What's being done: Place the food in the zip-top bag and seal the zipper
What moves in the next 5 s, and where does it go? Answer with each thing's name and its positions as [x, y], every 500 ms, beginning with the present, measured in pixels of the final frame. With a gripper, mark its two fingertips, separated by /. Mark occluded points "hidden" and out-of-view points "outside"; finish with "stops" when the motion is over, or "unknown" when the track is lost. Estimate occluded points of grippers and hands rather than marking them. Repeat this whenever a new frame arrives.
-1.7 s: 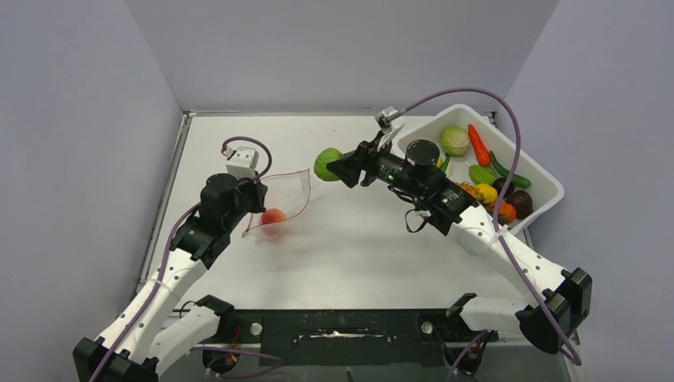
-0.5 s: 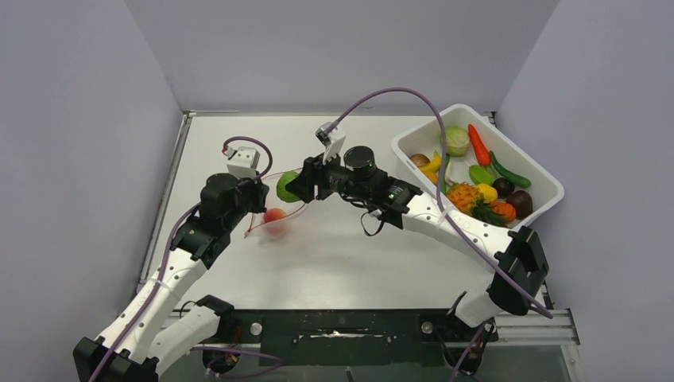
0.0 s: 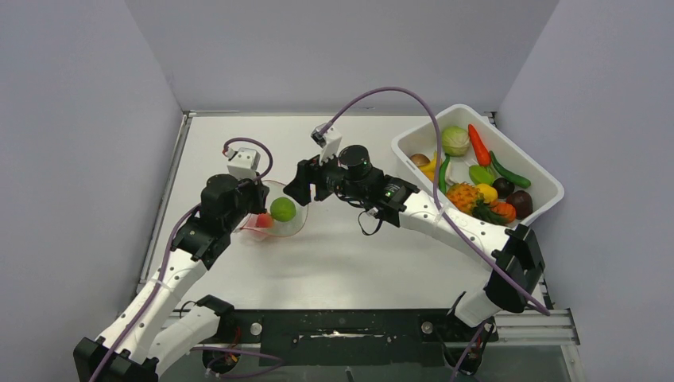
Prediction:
robot's right gripper: [286, 189]/[302, 179] [307, 176]/[323, 165] [388, 141]/[409, 135] [455, 157]/[478, 157] [460, 178]/[489, 178] [455, 192]/[486, 190] [454, 187]/[477, 185] [454, 173]/[471, 170] [455, 154]/[475, 169] [492, 172]/[491, 199] [491, 192]/[487, 218]

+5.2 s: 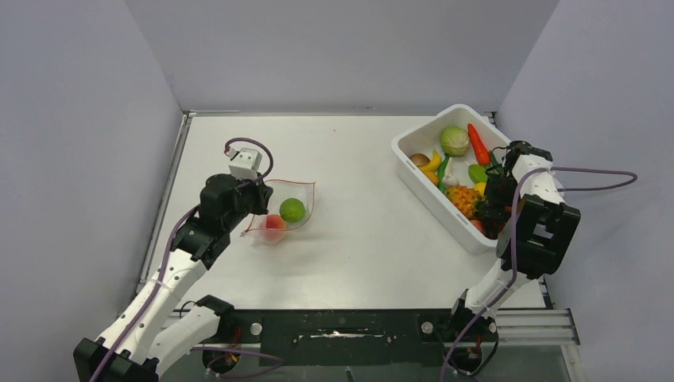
clear zip-top bag with red zipper: [281, 211] [281, 211] [281, 211] [282, 211] [285, 210] [292, 209] [294, 209] [296, 210] [300, 213] [303, 212] [311, 211]
orange-red peach: [273, 227] [273, 227] [272, 227] [272, 227] [278, 226] [286, 228] [287, 228] [291, 232] [293, 232] [294, 230] [300, 231]
toy pineapple: [474, 204] [474, 195] [473, 180] [480, 153] [438, 137] [375, 148] [317, 176] [305, 196] [316, 205] [314, 210] [319, 215]
robot's left gripper: [271, 188]/[271, 188] [271, 188]/[271, 188] [270, 188]/[270, 188] [270, 188]/[270, 188] [276, 187]/[276, 187] [284, 187]/[284, 187] [289, 186]/[289, 186] [291, 190]/[291, 190] [296, 189]/[296, 189] [301, 190]/[301, 190] [304, 191]/[304, 191]
robot's right gripper: [486, 196]/[483, 219] [492, 194]/[491, 202] [492, 176]/[494, 183] [500, 131]/[505, 138] [446, 121]/[453, 124] [375, 136]/[381, 134] [316, 163]/[322, 158] [305, 188]/[310, 180] [313, 204]/[316, 196] [306, 215]/[308, 206] [317, 223]/[317, 215]

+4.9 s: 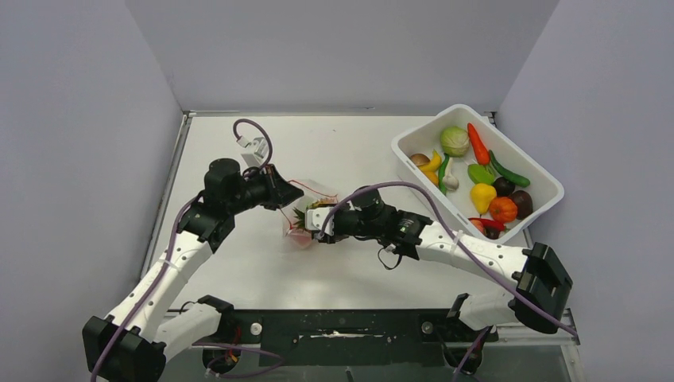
orange-red peach: [300, 233] [299, 224] [295, 223] [293, 221] [289, 219] [286, 216] [279, 217] [286, 221] [289, 220] stops
toy pineapple: [317, 215] [321, 215] [318, 214] [315, 214] [312, 214] [310, 213] [310, 212] [313, 218] [313, 225] [311, 227] [309, 229]
robot's right gripper: [315, 224]/[315, 215] [313, 219]/[314, 211] [312, 219]/[314, 204] [314, 209]/[319, 192] [306, 211]/[307, 207] [310, 206]/[311, 203] [307, 207]/[309, 202] [322, 199]/[333, 182] [368, 148]/[386, 139] [444, 136]/[458, 133] [474, 149]/[486, 145]

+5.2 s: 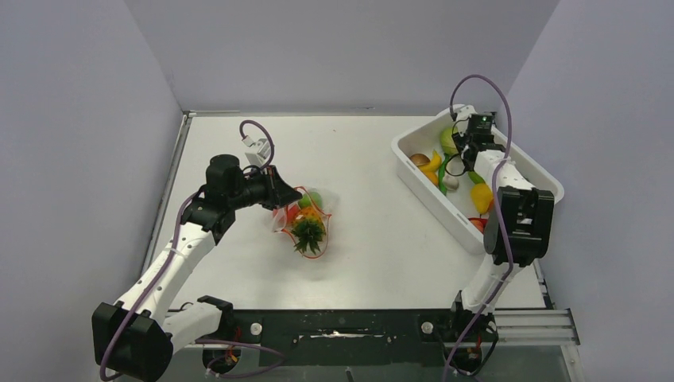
orange carrot: hidden hidden hidden hidden hidden hidden [411, 130] [348, 170] [317, 196] [309, 202] [303, 204]
robot's right gripper: [476, 155]/[487, 150] [482, 153]/[496, 147] [476, 154]/[490, 147] [480, 155]/[490, 150] [482, 140]/[492, 135] [457, 131]/[469, 127] [400, 137]/[410, 130] [338, 184]/[343, 172] [312, 205]/[314, 192] [308, 211]/[309, 198] [302, 210]/[302, 197]

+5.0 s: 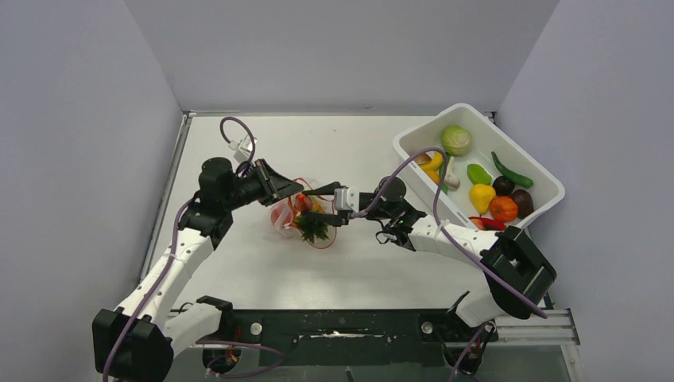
clear zip-top bag with red zipper: [303, 213] [304, 215] [304, 215] [303, 214] [304, 214] [307, 215] [310, 216] [312, 217] [313, 217] [317, 217] [319, 217]
orange-red peach: [283, 216] [284, 220] [284, 220] [284, 220] [286, 220] [289, 222] [292, 224] [296, 224] [300, 224] [306, 232] [311, 238]
toy pineapple: [313, 222] [315, 224] [316, 225] [317, 226] [318, 227] [321, 227] [323, 228] [322, 229] [321, 230] [325, 224] [326, 218]
orange carrot: [302, 204] [302, 207] [303, 212] [304, 218] [307, 219] [313, 213] [314, 209] [311, 210] [309, 211] [314, 208] [317, 206]
robot's right gripper: [302, 210]/[302, 196] [299, 208]/[300, 195] [306, 221]/[306, 196] [301, 230]/[302, 203] [297, 230]/[298, 221] [310, 214]/[311, 211] [320, 205]/[322, 202] [314, 209]/[316, 206] [310, 201]/[312, 198] [304, 196]/[306, 193] [316, 197]/[321, 194]

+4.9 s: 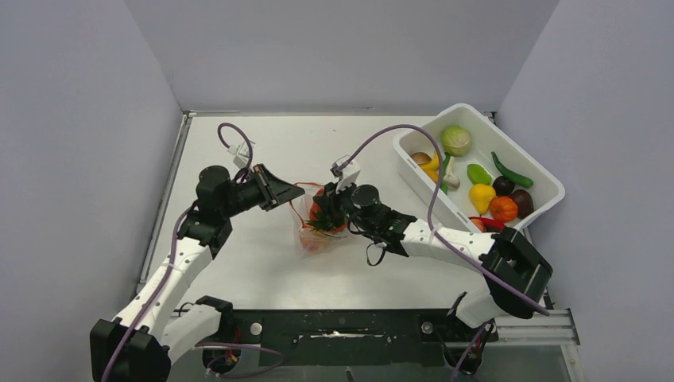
clear zip-top bag with red zipper: [320, 217] [311, 216] [302, 213] stops
orange-red peach: [312, 240] [298, 233] [282, 228] [279, 226] stops
toy pineapple: [327, 219] [319, 219] [310, 219] [307, 219] stops
orange carrot: [318, 206] [306, 205] [294, 205] stops
white garlic bulb: [452, 178] hidden hidden hidden [452, 178] [452, 178] [452, 178] [452, 178] [454, 177] [458, 166] [444, 162]
robot's right gripper: [318, 196]/[321, 194] [312, 198]/[324, 190] [346, 168]/[360, 161] [428, 137]/[443, 137] [460, 152]/[471, 154] [454, 156]/[464, 158] [453, 155]/[462, 156] [452, 156]/[458, 157] [455, 158]/[456, 158] [460, 143]/[461, 143] [445, 134]/[445, 134]

